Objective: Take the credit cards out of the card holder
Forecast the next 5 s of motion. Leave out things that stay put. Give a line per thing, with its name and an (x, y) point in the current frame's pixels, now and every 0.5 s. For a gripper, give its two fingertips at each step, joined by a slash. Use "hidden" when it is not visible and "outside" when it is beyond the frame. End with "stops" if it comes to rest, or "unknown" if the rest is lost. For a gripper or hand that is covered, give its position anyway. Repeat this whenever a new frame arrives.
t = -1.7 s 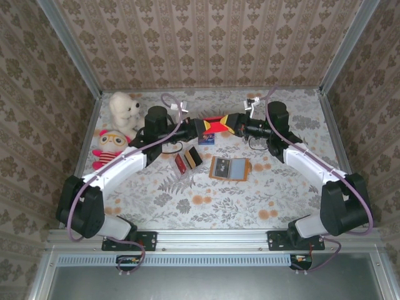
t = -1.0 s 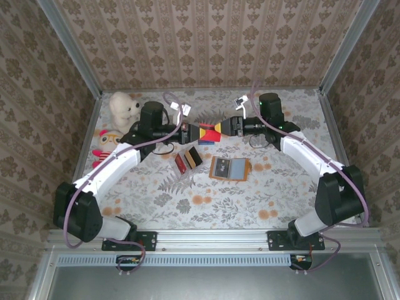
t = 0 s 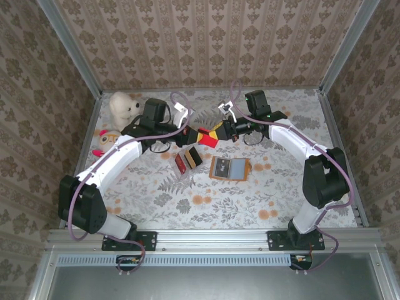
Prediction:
red credit card: (208, 137) (206, 138) (191, 152) (184, 160) (181, 164) stops
robot's left gripper: (201, 136)/(201, 136) (163, 129)/(179, 130) (130, 150)/(150, 142) (127, 152)/(146, 142) (128, 152)/(147, 142) (132, 152)/(150, 142) (154, 150)/(172, 145) (194, 147)/(210, 147) (211, 154)/(222, 155) (217, 161)/(222, 162) (218, 166)/(218, 166)
robot's right gripper: (210, 135)/(210, 135) (210, 133)/(210, 133) (193, 149)/(193, 149) (184, 158)/(185, 158) (183, 159)/(184, 159) (181, 152)/(188, 150) (219, 150)/(231, 152) (228, 162)/(235, 164) (231, 168)/(237, 171) (235, 167)/(239, 169) (232, 169)/(234, 170)

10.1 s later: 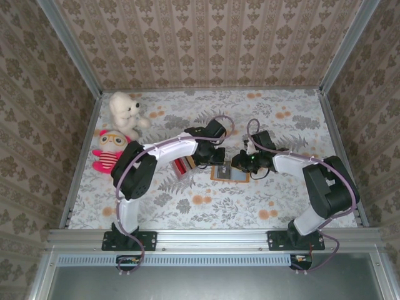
robot's right gripper: (231, 165)/(233, 166) (230, 167)/(232, 168) (229, 166)/(230, 167) (229, 166)/(230, 167) (229, 167)/(230, 168) (231, 168)/(231, 168) (232, 170)/(233, 170) (230, 173)/(232, 174) (228, 173)/(230, 174) (230, 173)/(230, 173) (236, 174)/(236, 174)

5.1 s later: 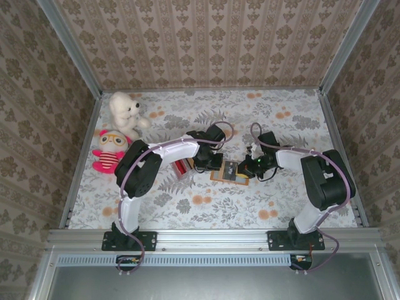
black credit card: (230, 171) (230, 171) (230, 170) (231, 168) (236, 163) (237, 149) (223, 150) (209, 151) (198, 152) (197, 155) (196, 156)
robot's left gripper: (215, 170)/(215, 170) (217, 166)/(217, 166) (222, 170)/(222, 170) (222, 169)/(222, 169) (219, 163)/(226, 164) (198, 137)/(211, 135) (163, 137)/(183, 131) (132, 149)/(153, 140) (129, 153)/(150, 144) stops
robot's right gripper: (236, 174)/(236, 174) (234, 171)/(238, 174) (233, 170)/(236, 172) (233, 168)/(233, 168) (240, 161)/(240, 161) (241, 149)/(241, 149) (226, 146)/(227, 146) (201, 146)/(201, 146) (200, 149)/(200, 149) (198, 150)/(198, 150) (198, 154)/(198, 154)

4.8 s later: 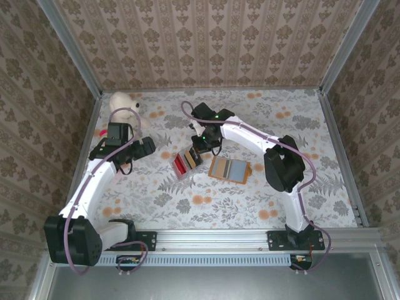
robot's left gripper: (129, 155)/(149, 146) (130, 155)/(150, 147) (135, 154)/(154, 146) (159, 157)/(179, 153) (174, 155)/(195, 154) (194, 148)/(207, 147) (214, 151)/(223, 151) (217, 160)/(222, 161) (219, 165)/(222, 165) (219, 163)/(223, 163) (219, 162)/(225, 162)
robot's right gripper: (198, 152)/(198, 152) (195, 153)/(199, 152) (203, 148)/(214, 147) (229, 165)/(242, 167) (228, 167)/(240, 170) (231, 167)/(242, 171) (238, 165)/(249, 168) (238, 165)/(248, 168) (232, 161)/(241, 164) (238, 163)/(245, 165) (241, 166)/(246, 167)

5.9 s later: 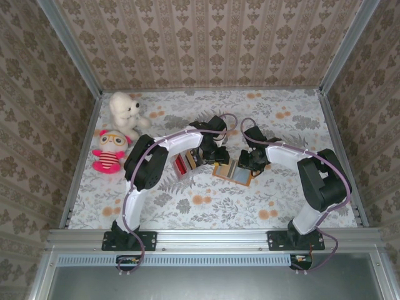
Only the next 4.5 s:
robot's left gripper: (220, 165)/(226, 165) (224, 165)/(228, 165) (227, 164)/(228, 164) (223, 161)/(228, 160) (232, 162)/(239, 161) (225, 161)/(231, 159) (225, 161)/(230, 160) (224, 165)/(230, 164) stops
robot's right gripper: (241, 166)/(246, 168) (241, 166)/(246, 168) (240, 164)/(245, 165) (238, 152)/(245, 154) (253, 152)/(261, 156) (242, 160)/(245, 162) (238, 165)/(239, 166) stops

